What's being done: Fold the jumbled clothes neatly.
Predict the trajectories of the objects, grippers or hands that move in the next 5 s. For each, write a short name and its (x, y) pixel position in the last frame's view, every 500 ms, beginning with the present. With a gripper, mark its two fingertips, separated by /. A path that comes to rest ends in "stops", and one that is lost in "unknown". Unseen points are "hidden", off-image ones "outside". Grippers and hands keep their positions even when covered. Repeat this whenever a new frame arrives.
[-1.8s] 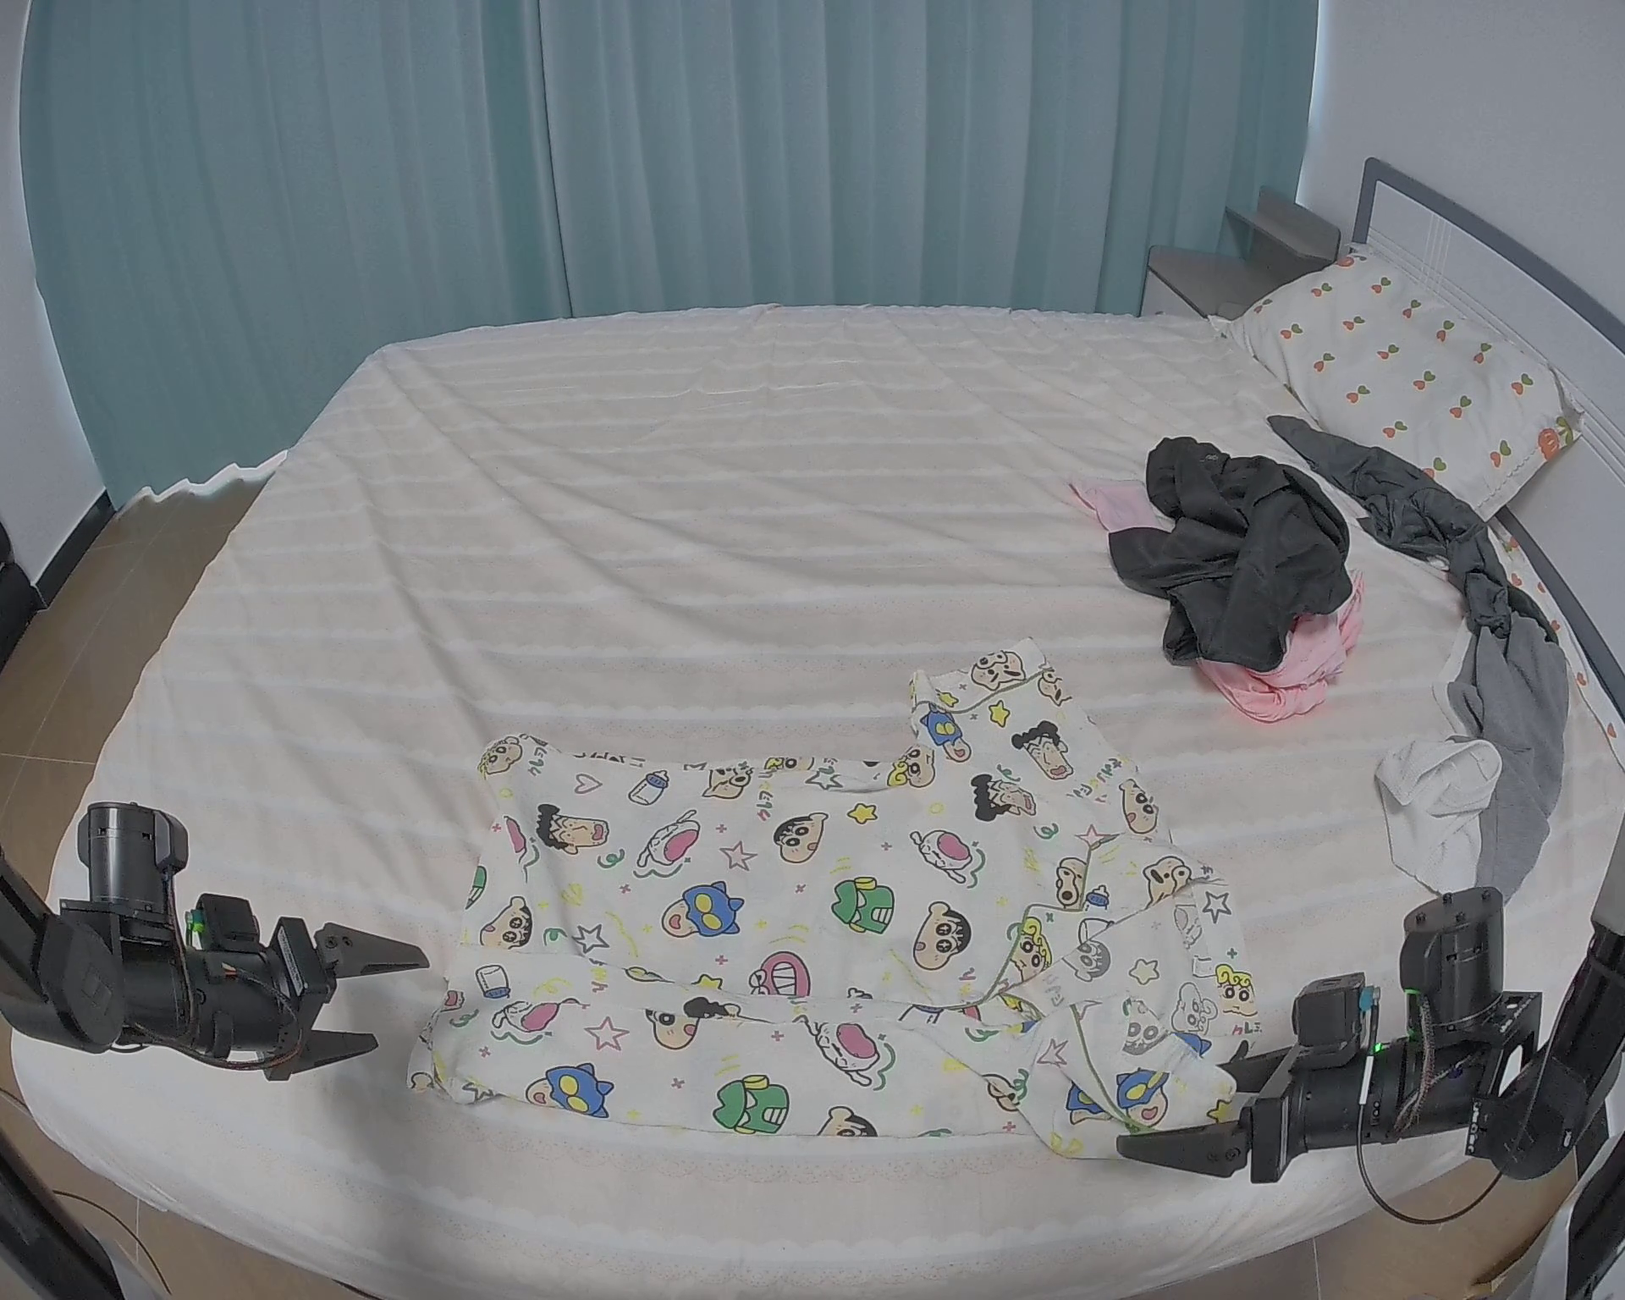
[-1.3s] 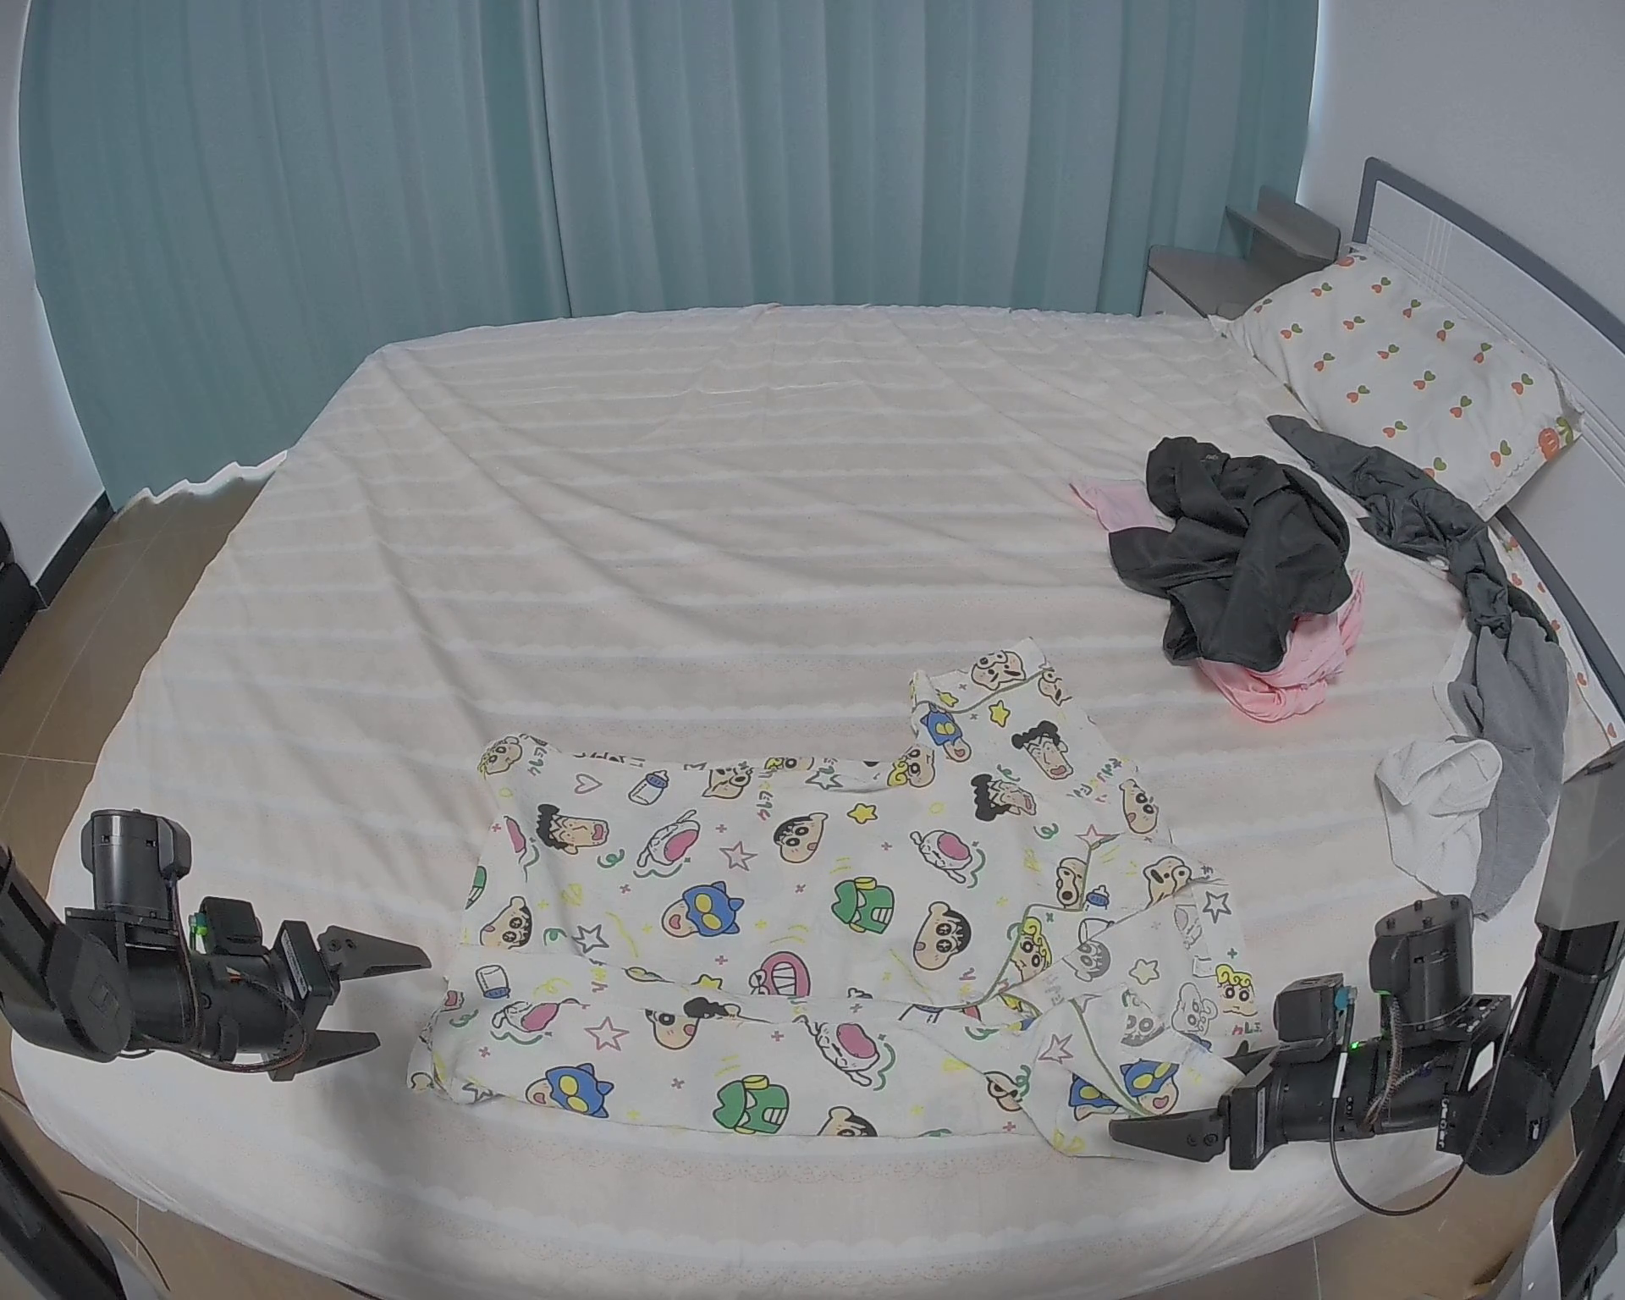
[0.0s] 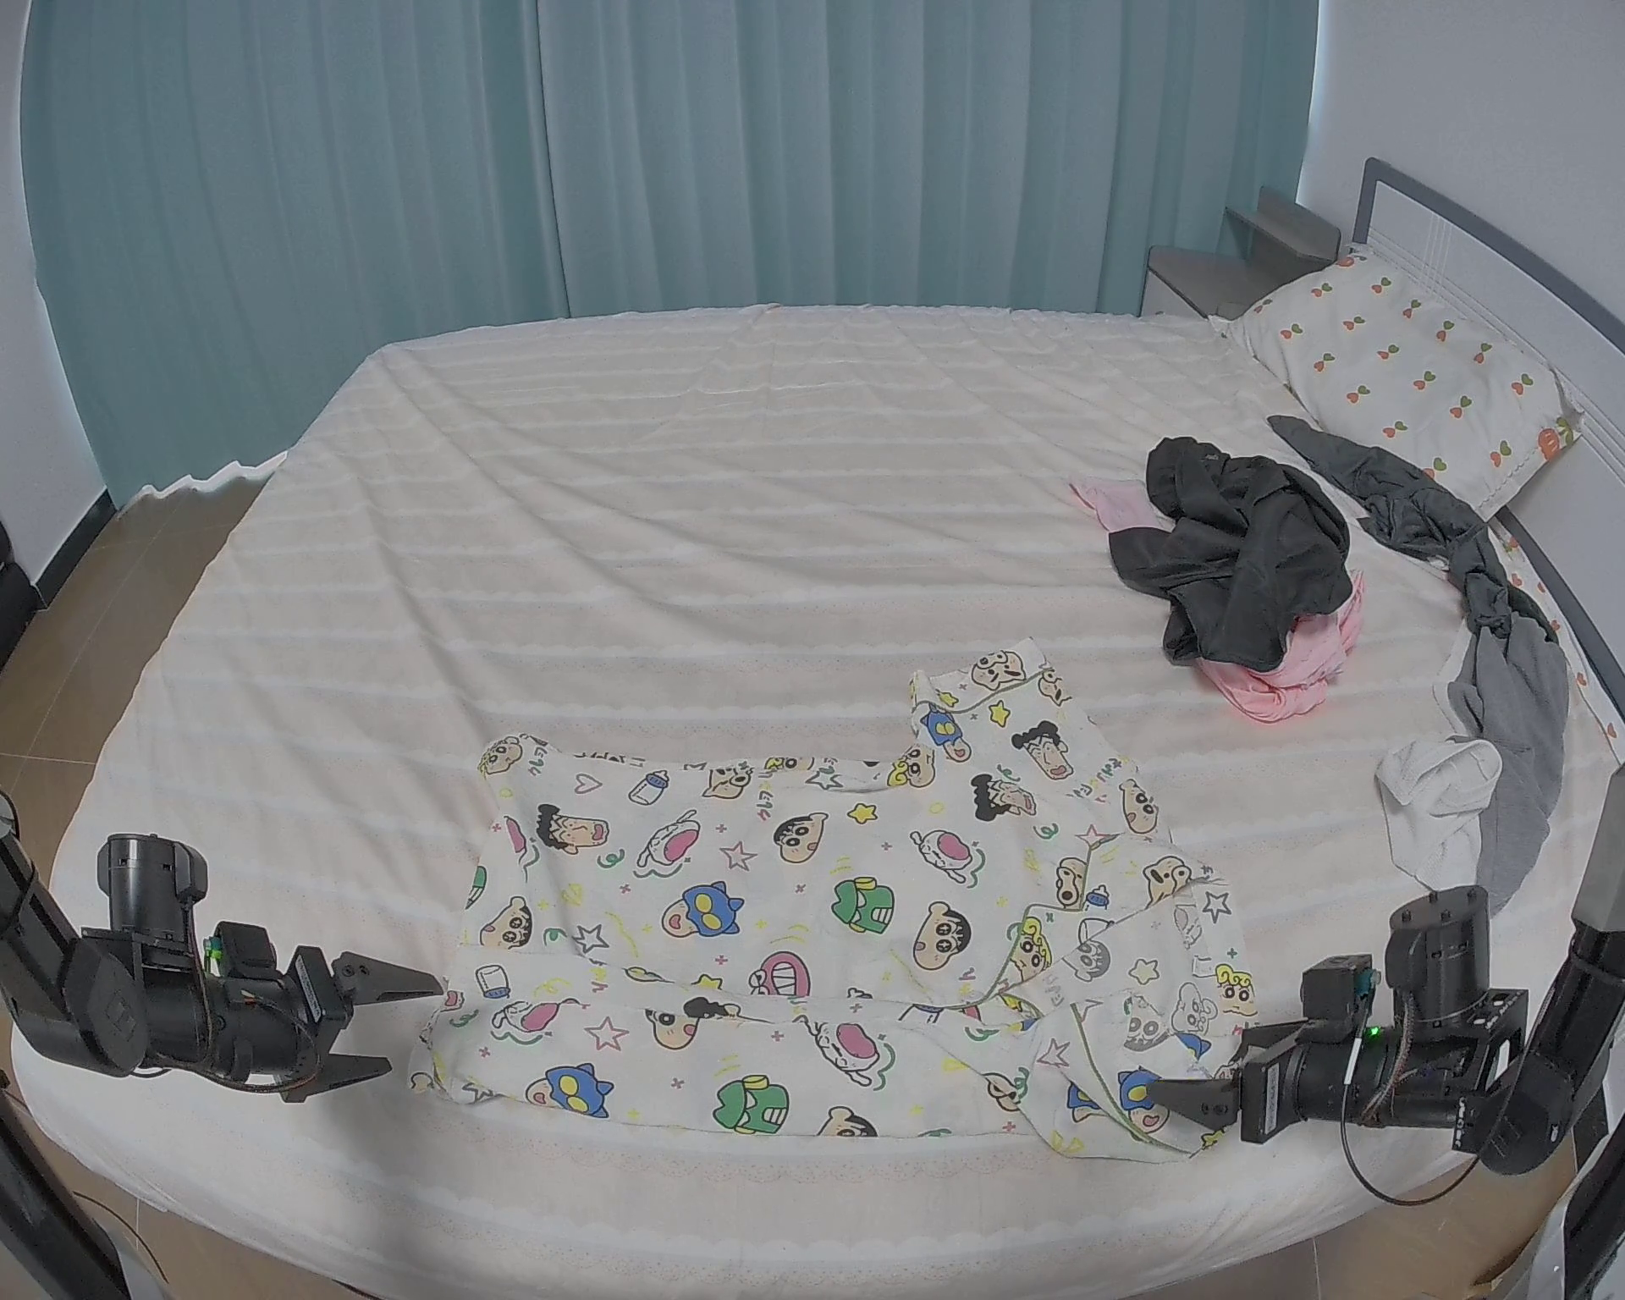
robot's right gripper: (1151, 1084)/(1245, 1037) (1103, 1033)/(1187, 998) (1119, 1029)/(1126, 1025) (1091, 1081)/(1094, 1079) (1010, 1208)/(1084, 1131) (1085, 1132)/(1170, 1089) (1116, 1172)/(1198, 1139) (1090, 1167)/(1172, 1137) (1116, 1119)/(1130, 1117) (1154, 1030)/(1157, 1030) (1166, 973)/(1169, 973)

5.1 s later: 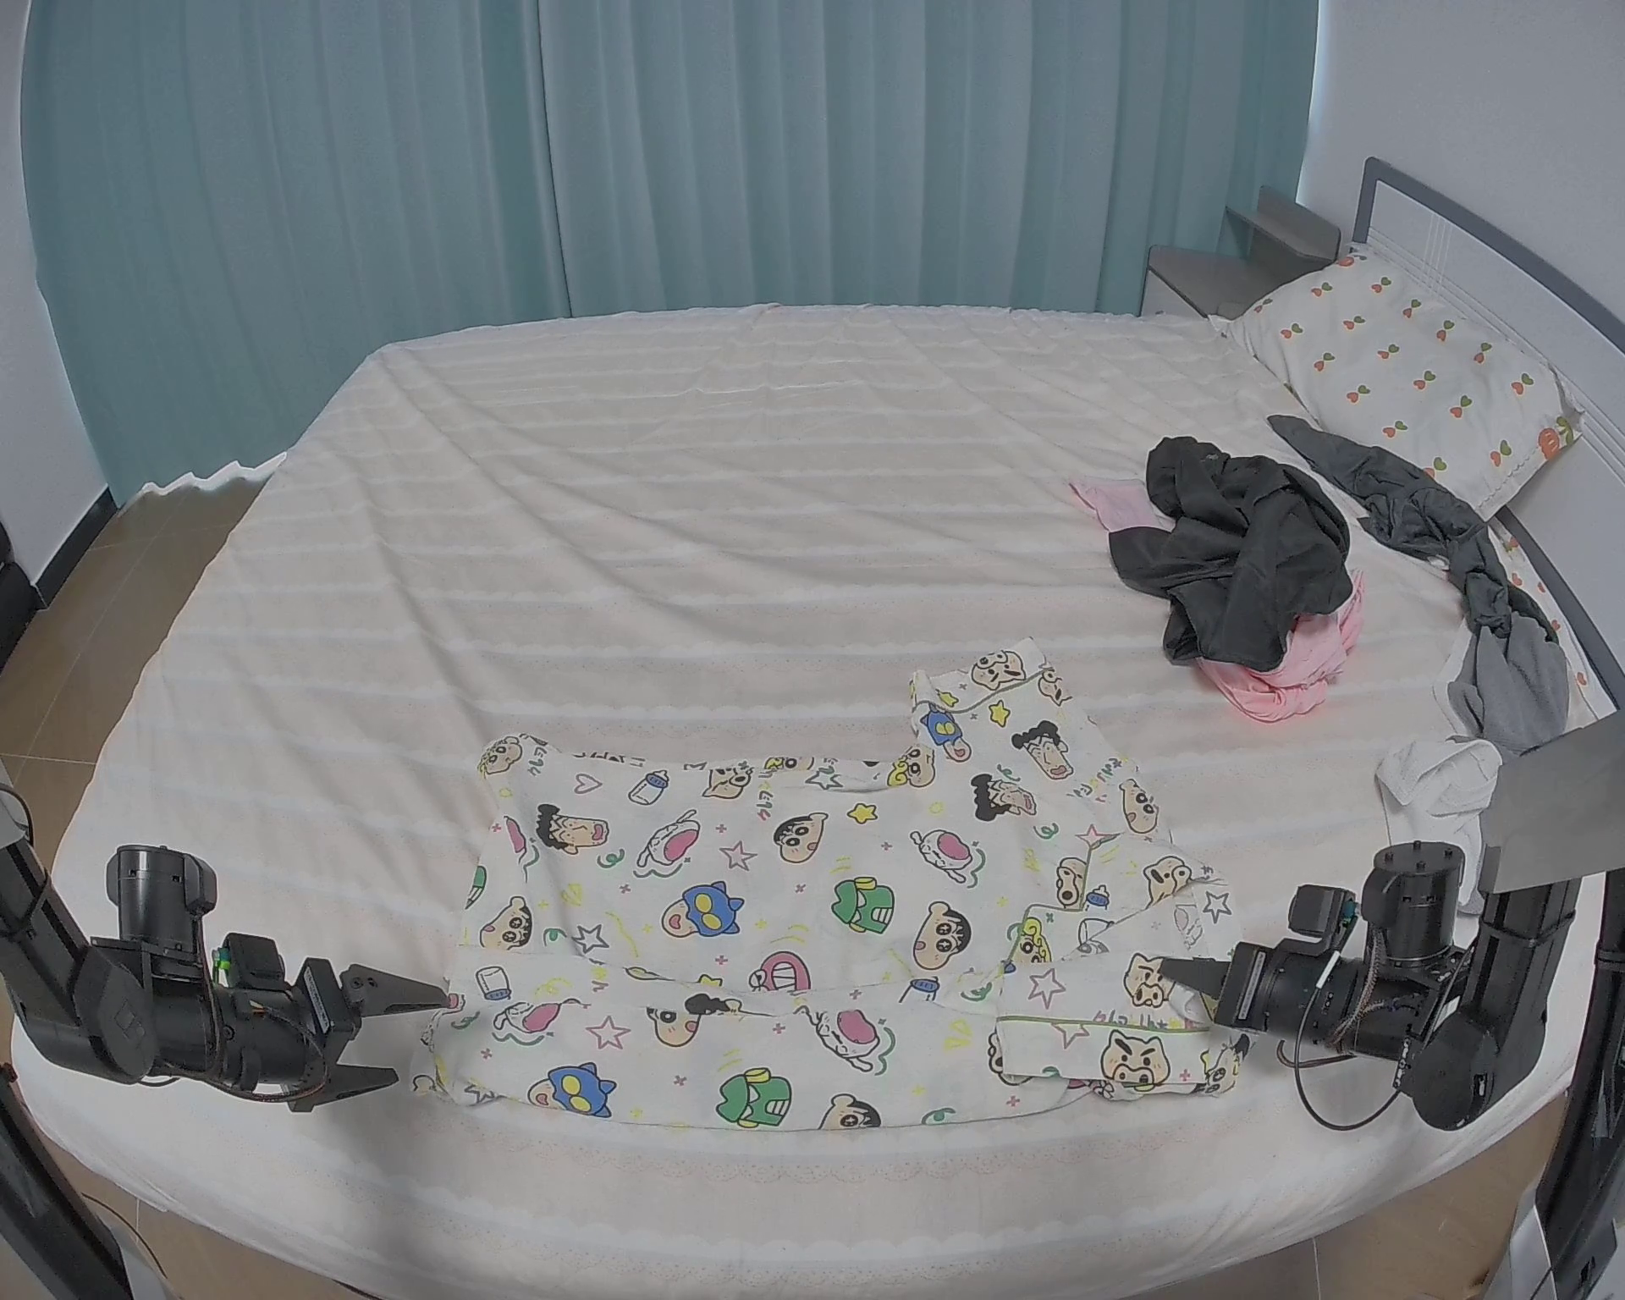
robot's left gripper: (395, 1076)/(443, 1002) (394, 1069)/(441, 995) (404, 1061)/(457, 991) (431, 1053)/(511, 1008) (429, 969)/(513, 932) (461, 990)/(540, 956) (496, 988)/(503, 985) (481, 1027)/(485, 1026) (456, 1043)/(460, 1042) (434, 1025)/(496, 998) (409, 1001)/(489, 948)
robot's right gripper: (1164, 965)/(1167, 966) (1144, 931)/(1205, 948) (1175, 918)/(1238, 942) (1175, 931)/(1236, 956) (1169, 941)/(1231, 964) (1163, 945)/(1226, 967) stops

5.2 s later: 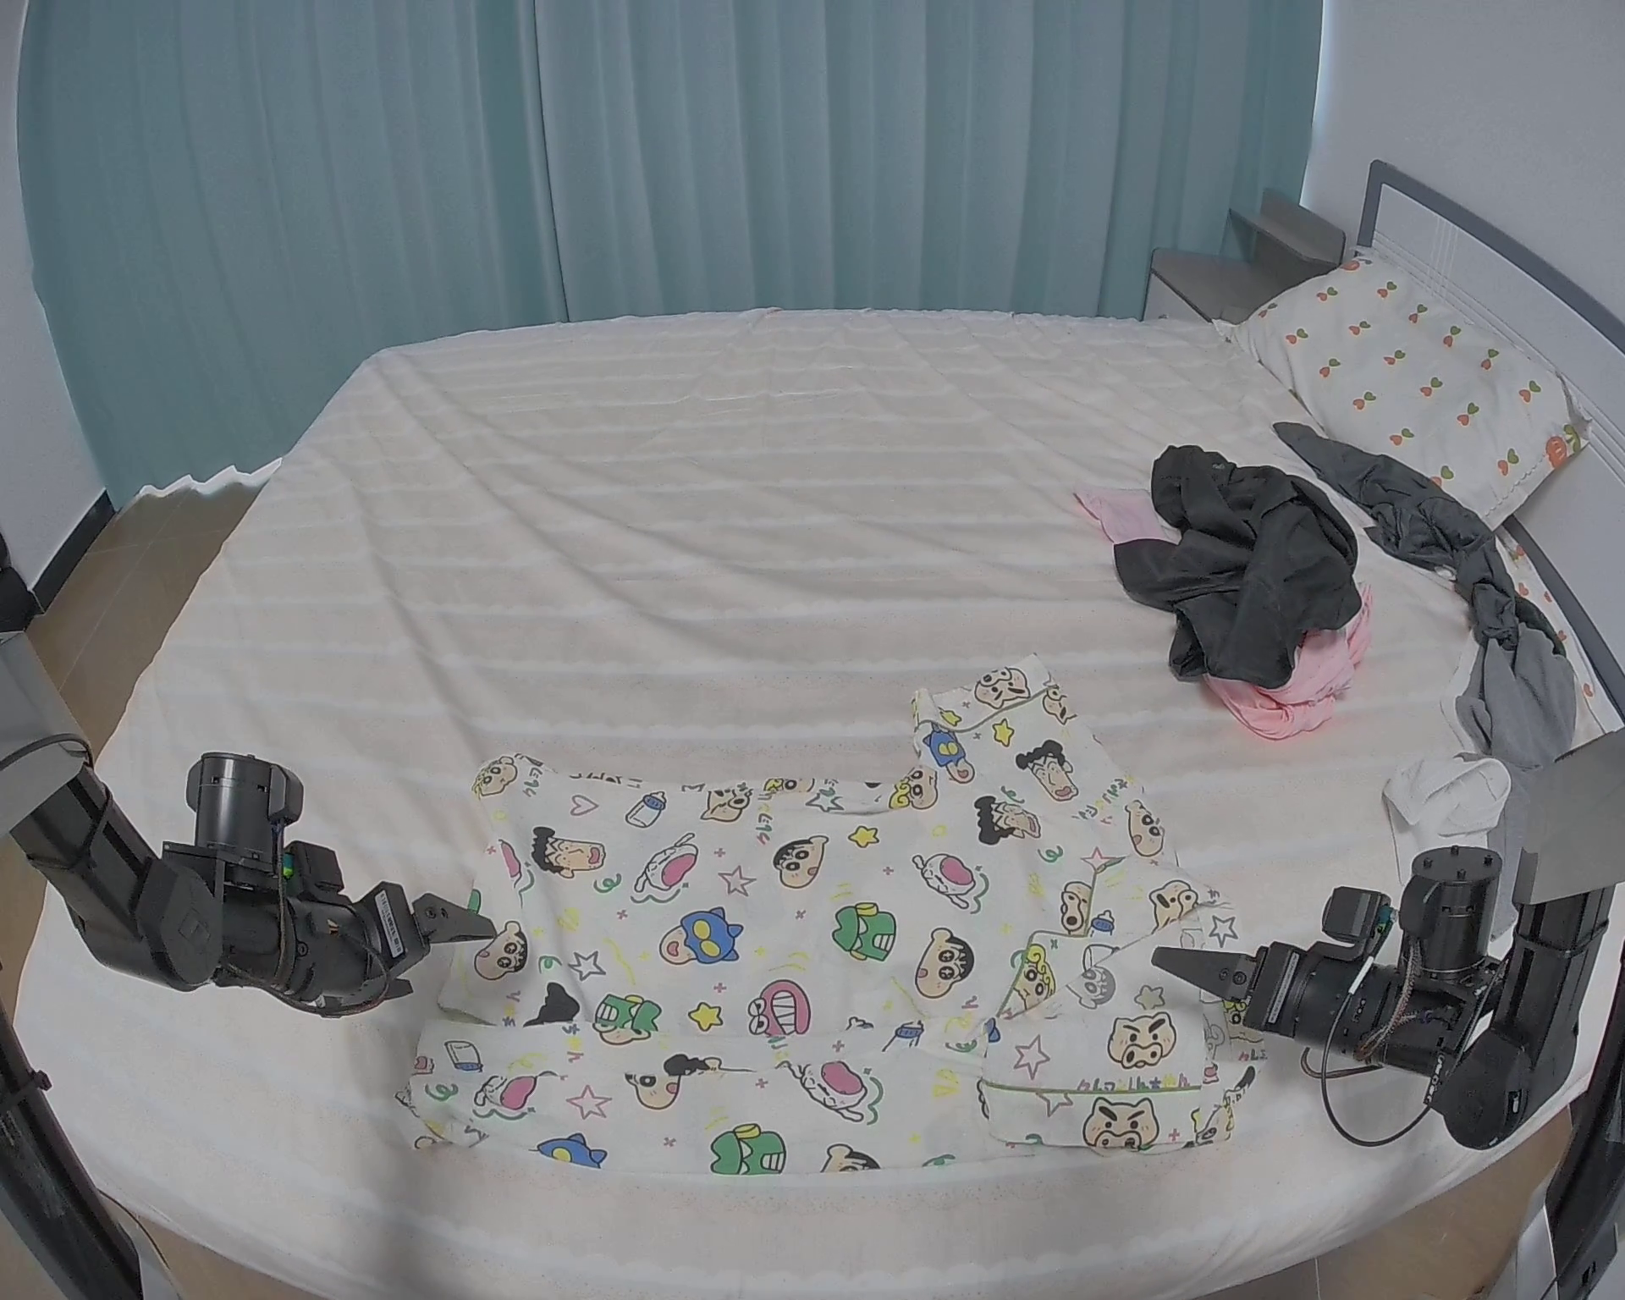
white cartoon-print pajama shirt: (853, 955) (853, 993) (853, 993) (853, 993) (851, 993) (848, 992) stops
robot's left gripper: (409, 989)/(489, 934) (406, 900)/(484, 846) (462, 841)/(540, 793) (511, 832)/(544, 813) (510, 803)/(514, 802) (499, 777)/(502, 774) (514, 775)/(518, 773) (513, 772)/(517, 770) (505, 762)/(509, 760) (504, 763)/(508, 761) (492, 765)/(496, 762)
robot's right gripper: (1159, 955)/(1222, 975) (1159, 953)/(1222, 973) (1159, 952)/(1222, 972) (1165, 921)/(1227, 943) (1144, 779)/(1211, 813) (1069, 700)/(1143, 726) (1003, 761)/(1078, 770) (1071, 748)/(1074, 749) (1055, 753)/(1078, 760) (1011, 773)/(1056, 784) (1056, 721)/(1059, 722)

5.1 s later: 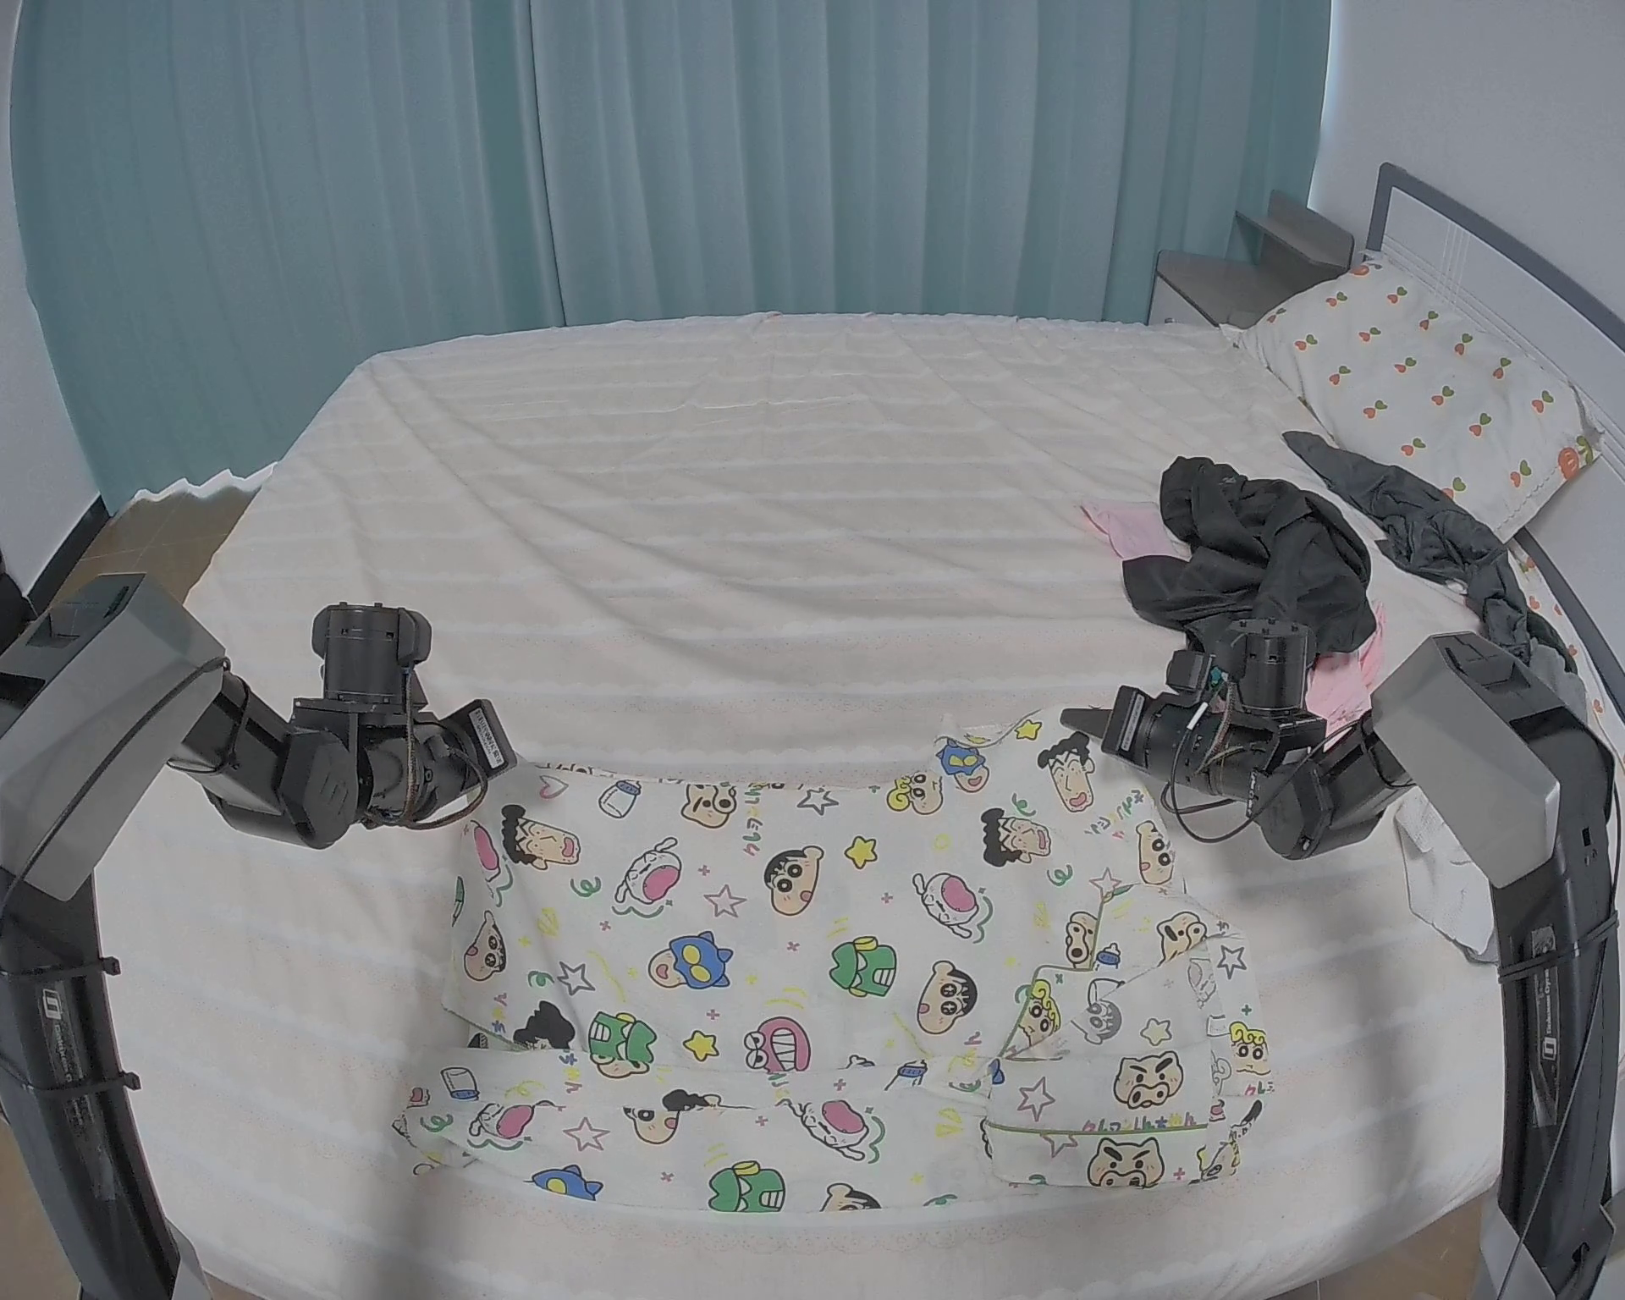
white cartoon-print pajama shirt: (843, 980) (842, 999) (841, 1018) (840, 1035) (840, 1044) stops
robot's left gripper: (488, 762)/(492, 759) (476, 768)/(480, 766) (461, 813)/(465, 810) (461, 883)/(465, 882) (494, 971)/(502, 968) (454, 987)/(540, 939) (413, 964)/(454, 873) (407, 967)/(428, 873) (407, 985)/(430, 896) (410, 1000)/(436, 914) (409, 1017)/(439, 933)
robot's right gripper: (1066, 717)/(1068, 718) (1091, 720)/(1093, 722) (1114, 775)/(1115, 776) (1135, 892)/(1137, 892) (1135, 981)/(1137, 980) (1126, 1027)/(1188, 1005) (1166, 910)/(1232, 912) (1110, 889)/(1181, 894) (1144, 909)/(1147, 909) (1164, 895)/(1167, 896) (1138, 865)/(1214, 871)

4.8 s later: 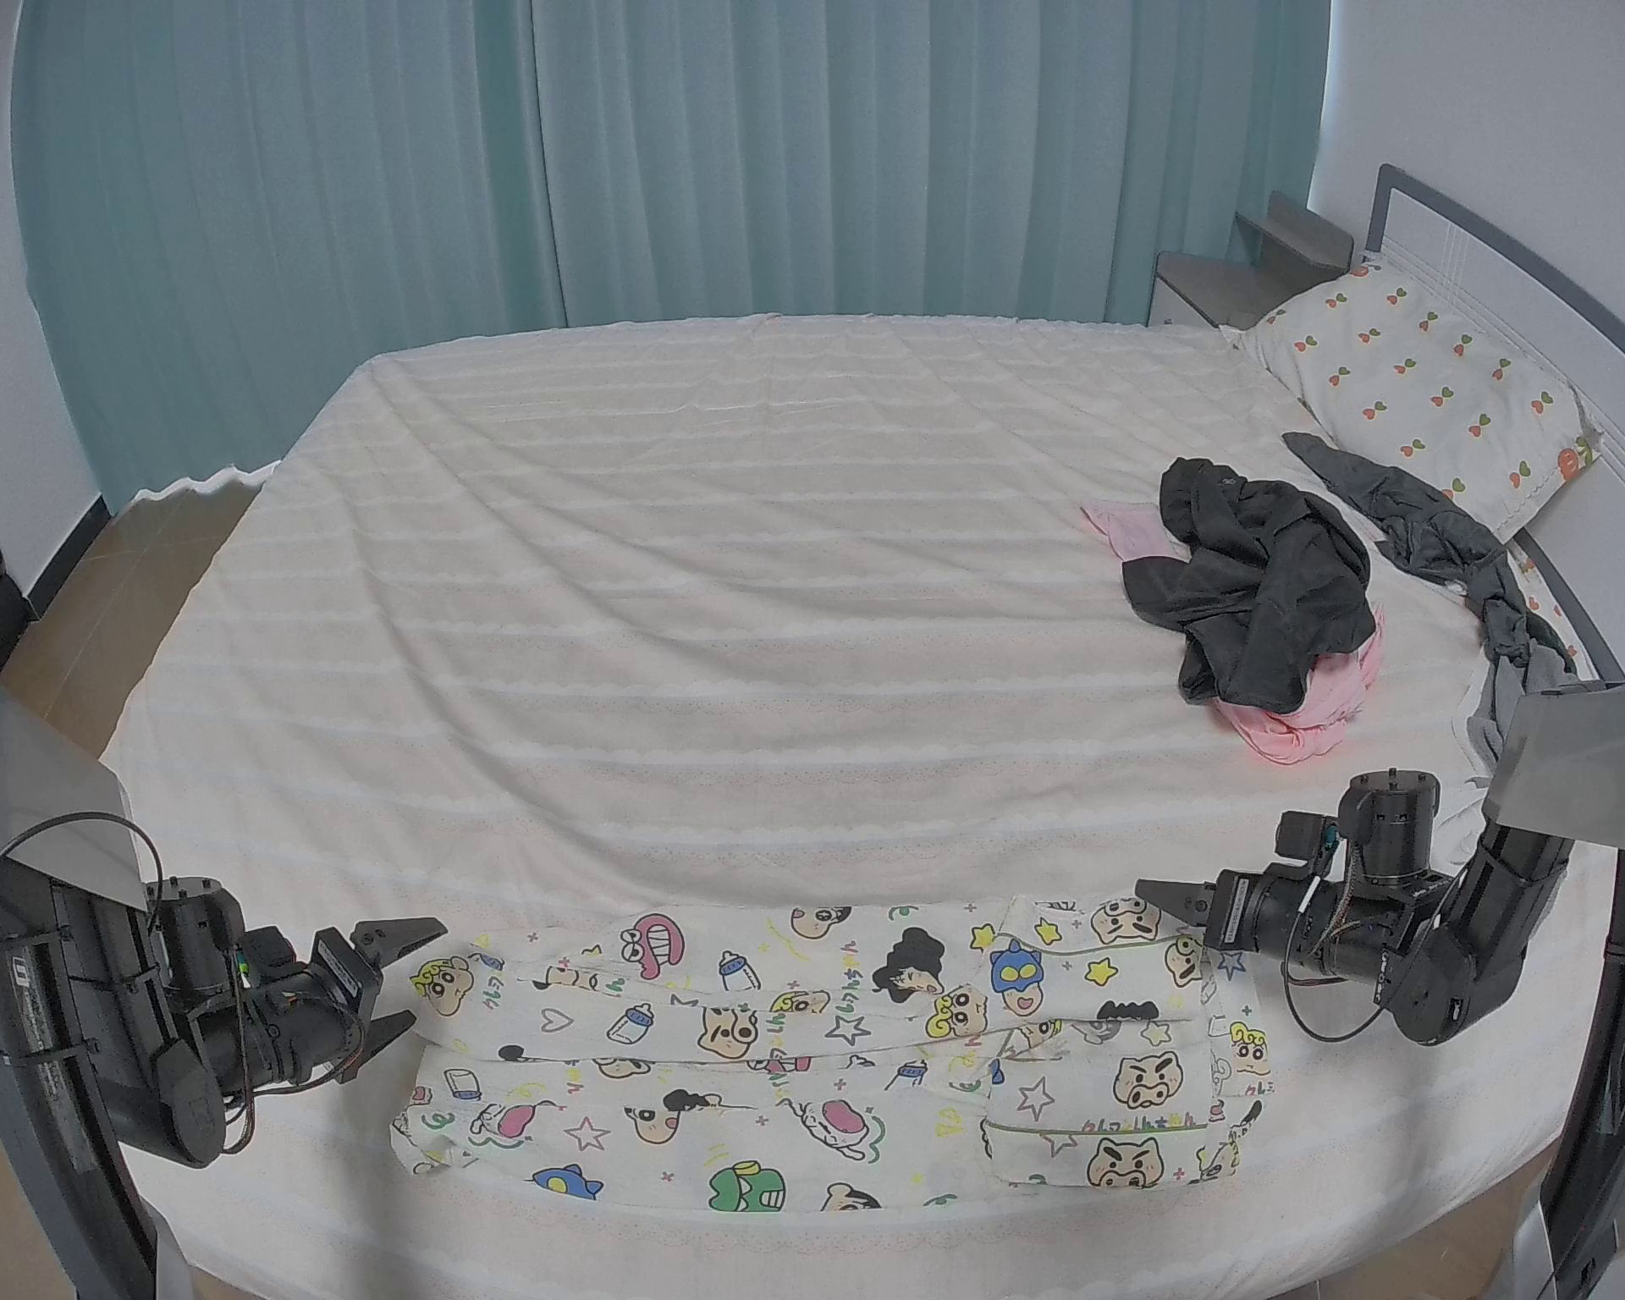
white cartoon-print pajama shirt: (840, 1054) (840, 1054) (840, 1054) (840, 1054) (830, 1044) (820, 1029) stops
robot's left gripper: (410, 1015)/(438, 930) (402, 987)/(432, 904) (433, 968)/(482, 909) (482, 960)/(485, 958) (468, 852)/(470, 850) (472, 769)/(474, 767) (484, 729)/(487, 727) (482, 807)/(485, 806) (468, 889)/(472, 888) (454, 776)/(457, 775) (456, 765)/(459, 764)
robot's right gripper: (1140, 886)/(1203, 891) (1145, 855)/(1221, 860) (1150, 850)/(1226, 855) (1149, 854)/(1225, 858) (1148, 853)/(1225, 857) (1147, 853)/(1224, 857) (1146, 856)/(1222, 860) (1145, 858)/(1221, 862) (1145, 859)/(1221, 863) (1126, 864)/(1200, 864) (902, 974)/(986, 945)

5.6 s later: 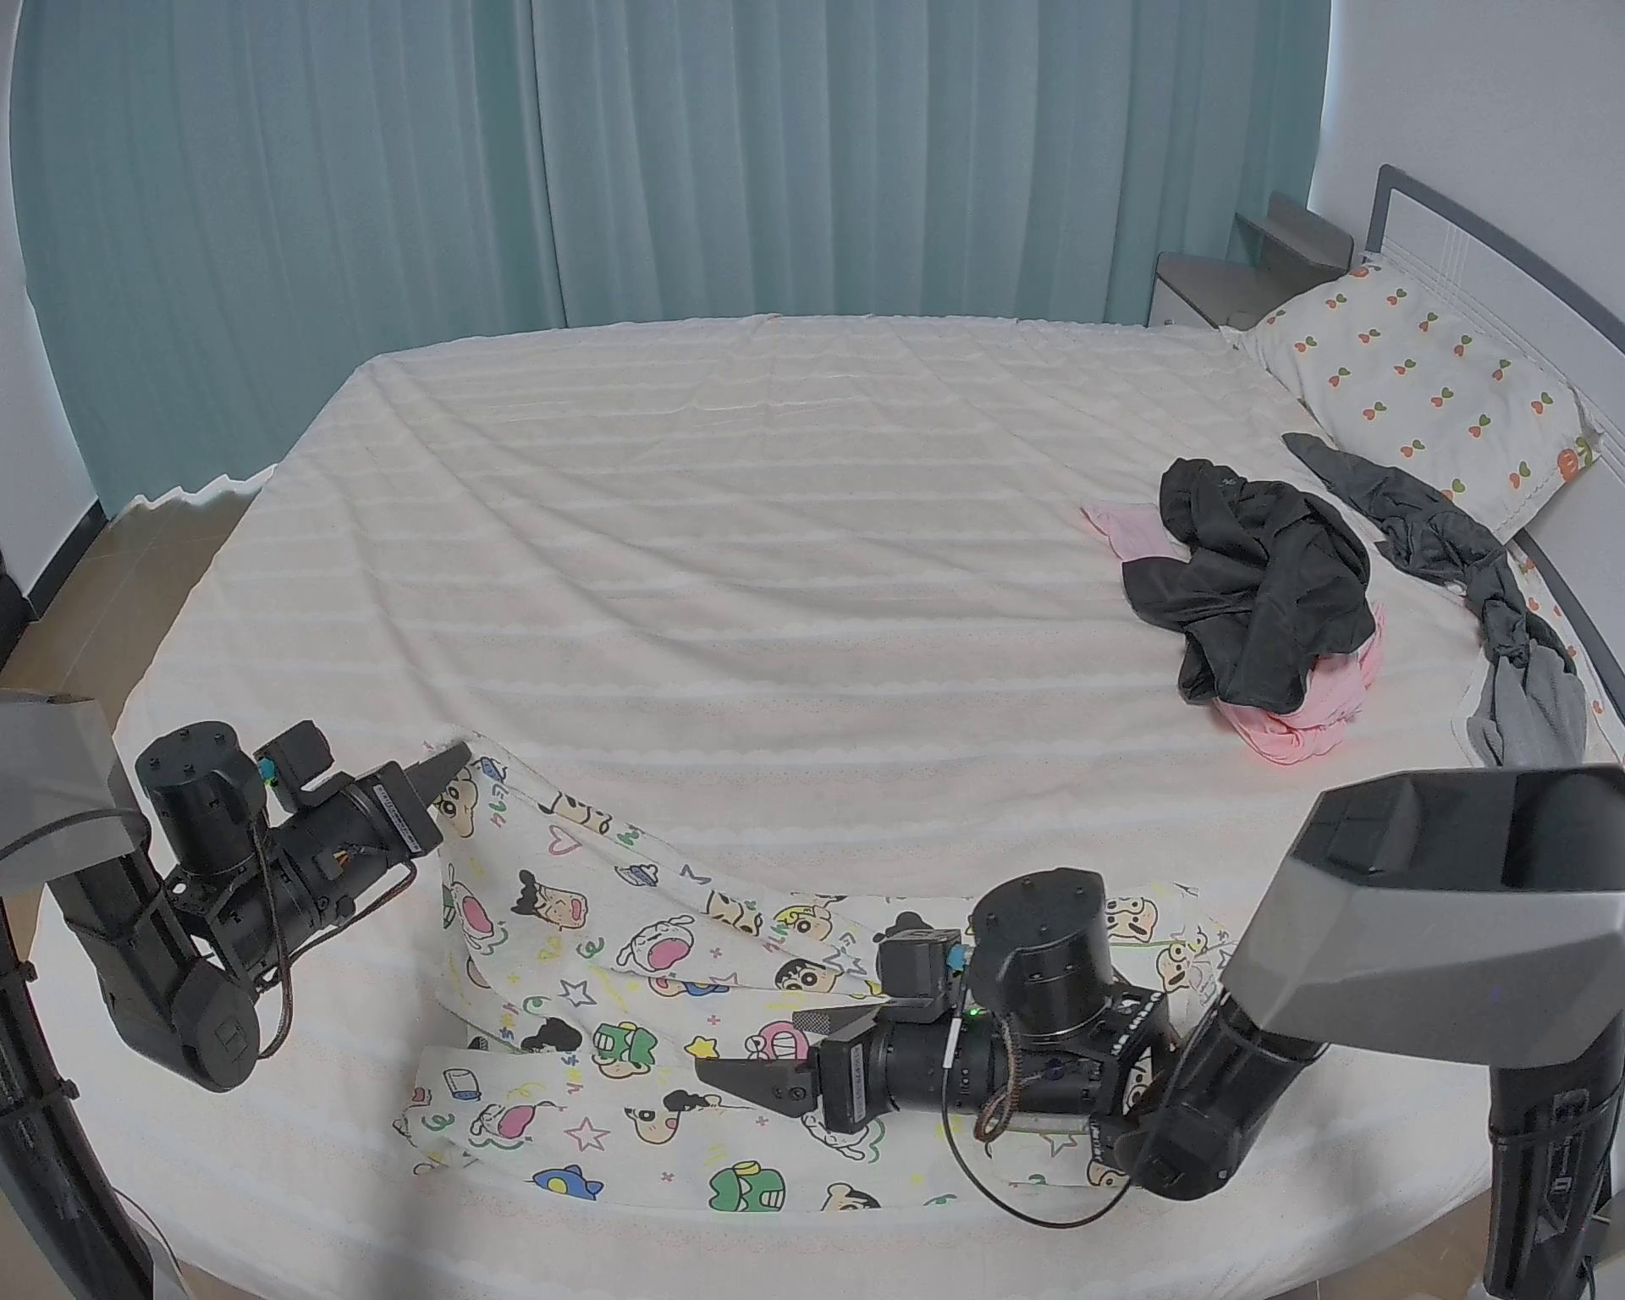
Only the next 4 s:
white cartoon-print pajama shirt: (815, 1023) (815, 1023) (812, 1021) (812, 1016) (812, 1018) (820, 1031) (832, 1045) stops
robot's left gripper: (459, 754)/(462, 752) (466, 748)/(469, 747) (461, 744)/(464, 743) (458, 747)/(461, 745) (457, 756)/(460, 754) (458, 824)/(462, 824) (446, 939)/(451, 940) (460, 1010)/(464, 1012) (401, 1022)/(497, 1057)
robot's right gripper: (702, 1061)/(798, 1018) (653, 1006)/(763, 974) (647, 979)/(760, 951) (651, 924)/(764, 904) (680, 1021)/(791, 1000) (838, 1001)/(941, 993) (1090, 906)/(1165, 928) (1162, 943)/(1217, 968) (1167, 956)/(1223, 981)

